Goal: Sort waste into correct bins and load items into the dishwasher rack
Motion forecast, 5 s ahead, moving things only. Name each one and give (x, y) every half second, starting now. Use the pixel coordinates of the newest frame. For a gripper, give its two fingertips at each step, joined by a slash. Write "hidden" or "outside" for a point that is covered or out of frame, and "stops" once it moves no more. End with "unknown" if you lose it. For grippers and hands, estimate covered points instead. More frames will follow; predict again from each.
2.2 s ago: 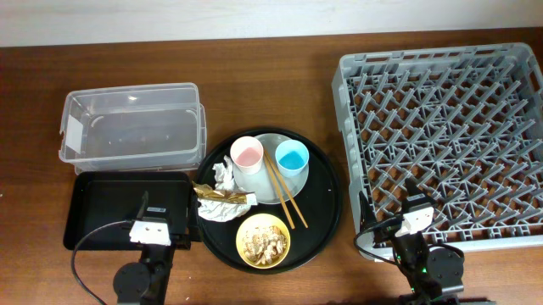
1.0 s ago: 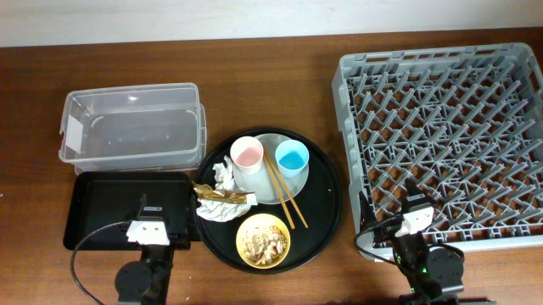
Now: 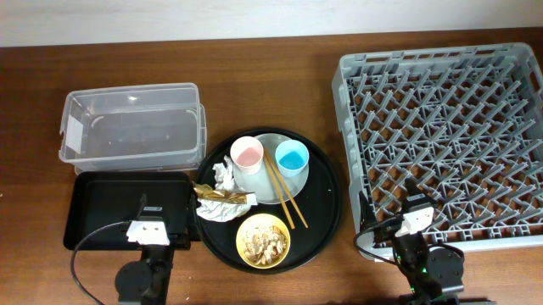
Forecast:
gold foil wrapper: (224, 196) (224, 196) (224, 196) (224, 196) (224, 196) (225, 197) (228, 199) (212, 173) (171, 138) (150, 130) (159, 139)
robot's left gripper: (147, 195)/(193, 197) (141, 184)/(191, 190) (144, 171)/(195, 175) (206, 189)/(208, 188) (209, 199)/(225, 190) (211, 209)/(227, 193) (219, 204)/(230, 193) (215, 189)/(215, 189) (165, 136)/(165, 136) (132, 143)/(151, 112) (164, 203)/(191, 170)

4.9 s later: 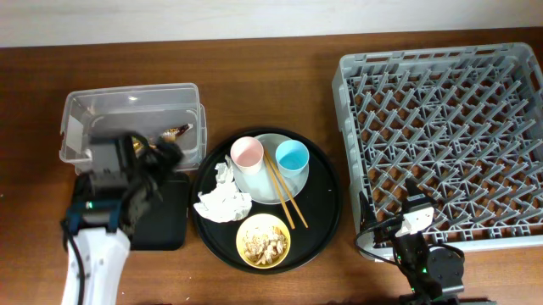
large crumpled white napkin: (223, 205) (223, 205) (223, 205) (226, 206) (227, 206) (226, 204) (224, 193) (205, 151) (171, 143) (162, 142) (162, 142)
robot's left gripper: (152, 181)/(177, 148) (200, 216)/(221, 195) (211, 208)/(232, 182) (215, 212)/(232, 190) (216, 209)/(229, 191) (220, 207)/(221, 205) (216, 190)/(216, 190) (197, 144)/(197, 144) (146, 132)/(171, 113) (204, 172)/(208, 170) (206, 178)/(223, 173)

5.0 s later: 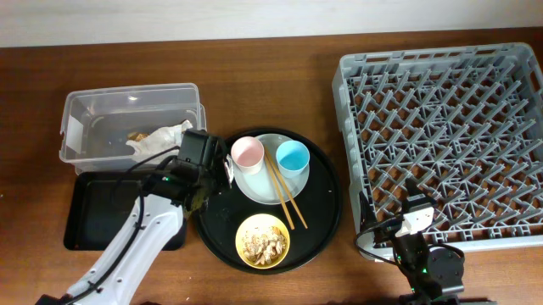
small crumpled white tissue: (224, 174) (224, 174) (215, 154) (203, 133) (181, 123) (188, 136) stops
robot's left gripper: (206, 178)/(223, 173) (212, 187)/(228, 183) (221, 188)/(221, 188) (191, 148)/(191, 148) (155, 140)/(183, 124) (221, 173)/(240, 171) (283, 224)/(303, 233) (288, 234)/(306, 242) (279, 234)/(296, 241) (280, 234)/(297, 240) (268, 231)/(284, 238)

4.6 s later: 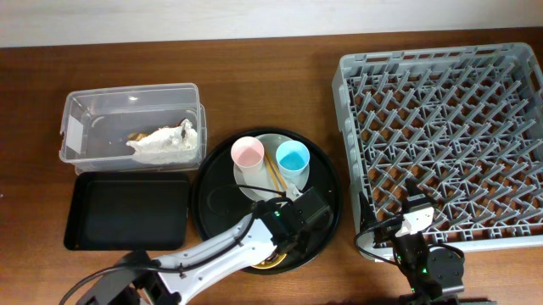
yellow bowl: (263, 241) (260, 237) (257, 233) (252, 228) (221, 211) (162, 188) (131, 182) (119, 187) (108, 191) (108, 185) (107, 183)
beige food scraps: (264, 244) hidden hidden hidden hidden (161, 194) (129, 194) (119, 209) (110, 225) stops
robot's left gripper: (280, 234)/(297, 241) (267, 229)/(283, 235) (277, 235)/(284, 238) (279, 239)/(279, 239) (259, 219)/(259, 219) (173, 175)/(173, 175) (153, 162)/(153, 162) (124, 175)/(124, 175) (102, 187)/(102, 187) (99, 183)/(99, 183) (97, 182)/(97, 182)

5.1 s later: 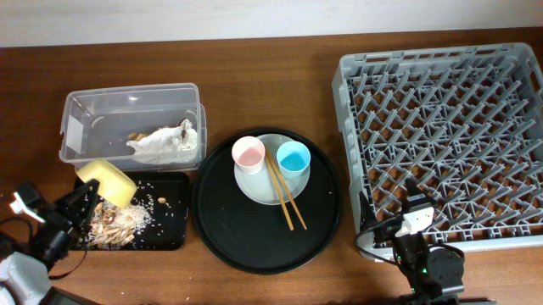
yellow bowl: (107, 183) (106, 182) (133, 191) (159, 199) (193, 212) (228, 226) (249, 234) stops
pink cup: (249, 154) (249, 154) (249, 154) (249, 154) (249, 154) (249, 154) (249, 154) (249, 154) (248, 155) (247, 151) (245, 129)
robot's left gripper: (97, 182)/(97, 182) (96, 181)/(96, 181) (143, 175)/(143, 175) (169, 185)/(169, 185) (226, 221)/(226, 221) (257, 232)/(265, 233) (245, 191)/(262, 192) (218, 153)/(233, 150) (227, 156)/(238, 154) (234, 157)/(234, 157) (233, 124)/(233, 124)

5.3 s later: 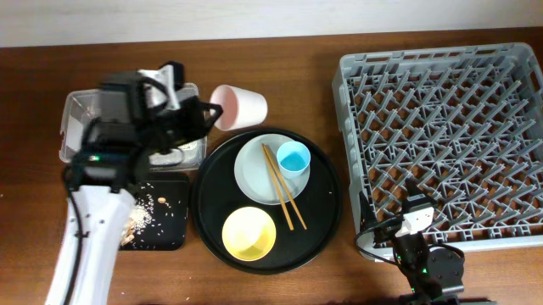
pink cup: (239, 108) (243, 116) (246, 124) (247, 134) (274, 147) (291, 157) (294, 158) (295, 158) (295, 157) (291, 153) (287, 151)
robot's left gripper: (221, 110)/(221, 110) (227, 119)/(227, 119) (229, 122)/(229, 122) (232, 130)/(232, 130) (255, 139)/(255, 139) (282, 148)/(282, 148) (282, 148)/(282, 148) (282, 147)/(282, 147) (282, 147)/(282, 147) (280, 144)/(280, 144) (274, 149)/(280, 153)
robot's right gripper: (362, 192)/(404, 180) (370, 186)/(416, 175) (361, 197)/(401, 176) (340, 200)/(357, 154) (321, 177)/(323, 150) (310, 182)/(310, 155) (306, 181)/(306, 156) (305, 180)/(306, 159) (305, 181)/(307, 158) (300, 176)/(303, 155) (296, 164)/(302, 144)

